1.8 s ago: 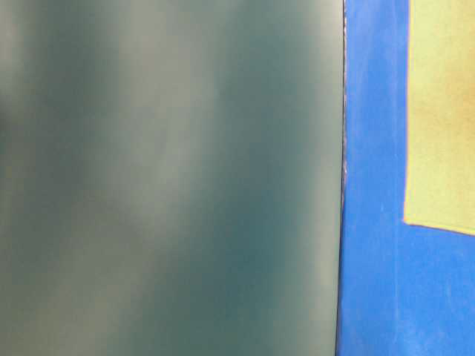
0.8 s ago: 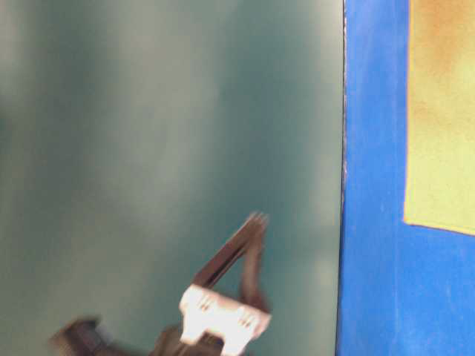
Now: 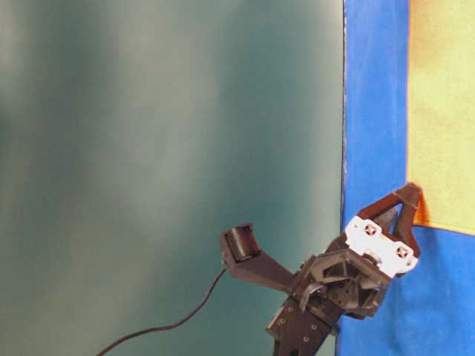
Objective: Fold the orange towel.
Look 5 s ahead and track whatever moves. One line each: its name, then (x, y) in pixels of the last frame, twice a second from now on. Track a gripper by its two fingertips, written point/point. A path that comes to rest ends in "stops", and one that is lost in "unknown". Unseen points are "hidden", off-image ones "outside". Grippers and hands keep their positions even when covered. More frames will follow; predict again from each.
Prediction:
orange towel: (442, 115) (441, 116) (435, 117) (429, 115) (449, 111) (472, 108) hidden hidden hidden hidden hidden
left gripper: (410, 185)/(419, 190) (407, 191)/(413, 194) (399, 197)/(405, 199) (390, 193)/(395, 196) (430, 200)/(433, 205) (474, 214)/(474, 218) (474, 231)/(474, 237) (474, 215)/(474, 226) (439, 204)/(465, 213) (450, 204)/(468, 213) (474, 209)/(474, 218)

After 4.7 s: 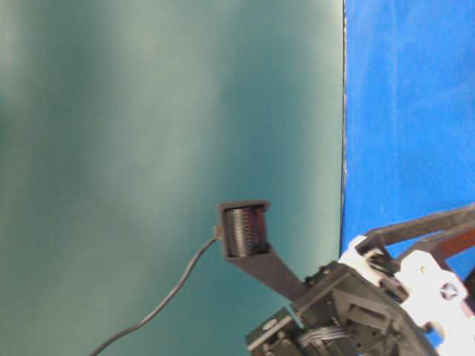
orange towel: hidden hidden hidden (438, 145) (395, 130) (383, 111) (367, 77) (362, 54) (383, 36) (412, 53) (413, 135)
left gripper: (474, 206)/(474, 217) (474, 212)/(474, 219) (474, 217)/(474, 222) (414, 216)/(419, 221) (325, 205)/(332, 211) (303, 160)/(311, 167) (277, 73)/(287, 79) (280, 15)/(290, 18) (307, 0)/(318, 0) (369, 28)/(380, 29) (458, 137)/(469, 142)
right gripper: outside outside outside outside outside outside (256, 102)/(260, 100) (247, 101)/(251, 99) (244, 84)/(248, 82) (277, 109)/(282, 107) (305, 172)/(310, 169)

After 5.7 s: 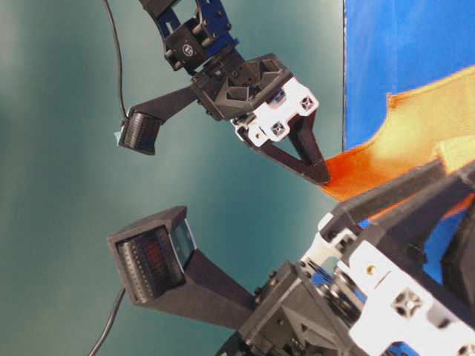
orange towel: (419, 148) (434, 163) (431, 171) (431, 171) (431, 171) (431, 171) (431, 171) (424, 162) (417, 154) (410, 146) (403, 144)
left gripper: (453, 162)/(474, 162) (395, 209)/(449, 219) (256, 302)/(265, 340) (216, 353)/(223, 355) (271, 308)/(277, 310) (326, 261)/(332, 263) (382, 214)/(388, 217) (371, 210)/(377, 213) (359, 207)/(365, 210) (348, 204)/(354, 207) (335, 201)/(341, 205)
right gripper: (323, 183)/(328, 180) (311, 177)/(318, 174) (237, 101)/(248, 98) (232, 33)/(241, 11) (286, 58)/(293, 43) (340, 85)/(347, 76) (394, 111)/(400, 109) (378, 109)/(384, 107) (360, 106)/(366, 103) (344, 104)/(350, 101) (332, 101)/(338, 97)

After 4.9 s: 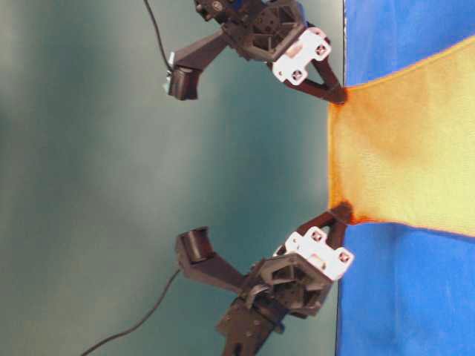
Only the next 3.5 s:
orange towel: (407, 145) (391, 138) (412, 132) (447, 125) (447, 129) (448, 134) stops
left gripper: (344, 204)/(350, 208) (310, 191)/(316, 195) (366, 200)/(373, 204) (465, 212)/(474, 219) (462, 218)/(474, 238) (361, 248)/(389, 268) outside outside
right gripper: (339, 103)/(345, 100) (315, 84)/(321, 80) (365, 51)/(372, 47) (444, 36)/(452, 29) (463, 32)/(471, 17) (344, 26)/(358, 10) outside outside

